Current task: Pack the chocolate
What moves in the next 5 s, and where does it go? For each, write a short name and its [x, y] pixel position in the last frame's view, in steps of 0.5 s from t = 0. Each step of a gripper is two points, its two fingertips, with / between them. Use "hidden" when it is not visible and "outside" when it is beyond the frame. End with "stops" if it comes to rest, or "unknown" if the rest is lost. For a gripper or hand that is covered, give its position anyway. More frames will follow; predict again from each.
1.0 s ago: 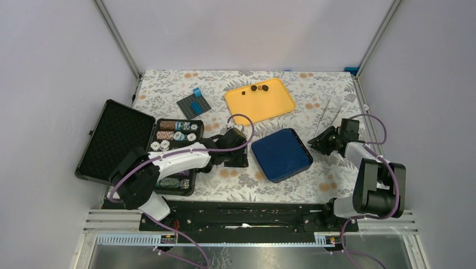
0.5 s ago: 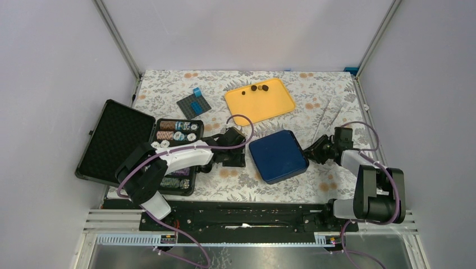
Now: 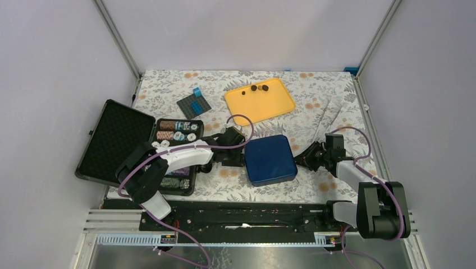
robot's left gripper: [235, 164]/[243, 165] [239, 163]/[247, 164] [237, 162]/[245, 163] [236, 148]/[246, 149] [249, 152]/[258, 152] [248, 153]/[258, 153] [250, 136]/[259, 136] [248, 139]/[257, 139] [243, 129]/[253, 129] [244, 136]/[254, 136] [253, 137]/[263, 138]
robot's right gripper: [293, 159]/[296, 162] [294, 160]/[296, 163] [301, 157]/[306, 163] [298, 138]/[304, 140] [288, 165]/[294, 166] [287, 145]/[296, 147] [286, 131]/[289, 132] [292, 124]/[294, 125] [290, 146]/[292, 146] [290, 137]/[292, 137] [292, 141]/[294, 141]

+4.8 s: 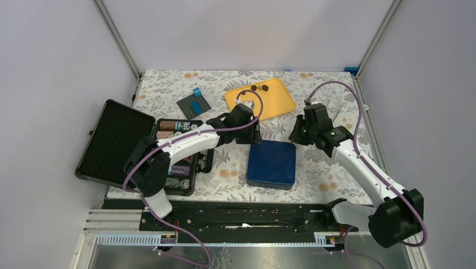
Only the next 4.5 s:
robot's left gripper: [251, 140]/[261, 140] [261, 137]/[270, 138] [258, 141]/[267, 142] [245, 135]/[255, 136] [235, 137]/[246, 138] [241, 168]/[251, 170] [255, 156]/[265, 158] [254, 168]/[264, 170] [233, 136]/[254, 140] [220, 137]/[241, 137]
robot's right gripper: [289, 137]/[292, 138] [293, 141]/[295, 141] [298, 147]/[300, 147] [285, 167]/[288, 167] [288, 151]/[296, 153] [281, 162]/[291, 163] [282, 157]/[293, 158] [284, 155]/[305, 158] [312, 134]/[333, 142] [311, 133]/[332, 141]

